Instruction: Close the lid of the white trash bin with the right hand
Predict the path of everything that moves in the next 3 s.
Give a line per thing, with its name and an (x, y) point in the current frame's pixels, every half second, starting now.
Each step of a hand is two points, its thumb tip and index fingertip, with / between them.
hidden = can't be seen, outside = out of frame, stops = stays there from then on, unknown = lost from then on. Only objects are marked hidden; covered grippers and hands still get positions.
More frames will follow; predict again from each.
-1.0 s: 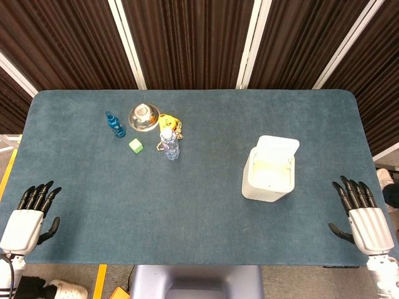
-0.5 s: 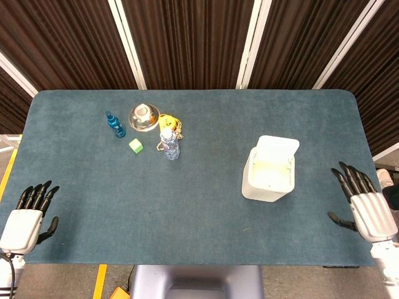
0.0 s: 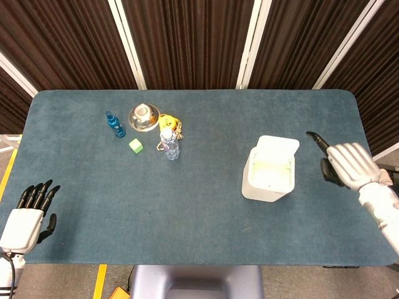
left robot hand: (54, 214)/(60, 186) (56, 213)/(62, 185) (57, 213)/(63, 185) (59, 214)/(65, 186) (59, 215)/(66, 187) (59, 215)/(65, 186) (62, 216)/(67, 187)
right robot hand: (322, 159)/(307, 132) (295, 145)/(281, 126) (293, 150)/(280, 134) (296, 166)/(283, 151) (298, 192)/(284, 177) (300, 202)/(287, 183) (318, 213)/(306, 183)

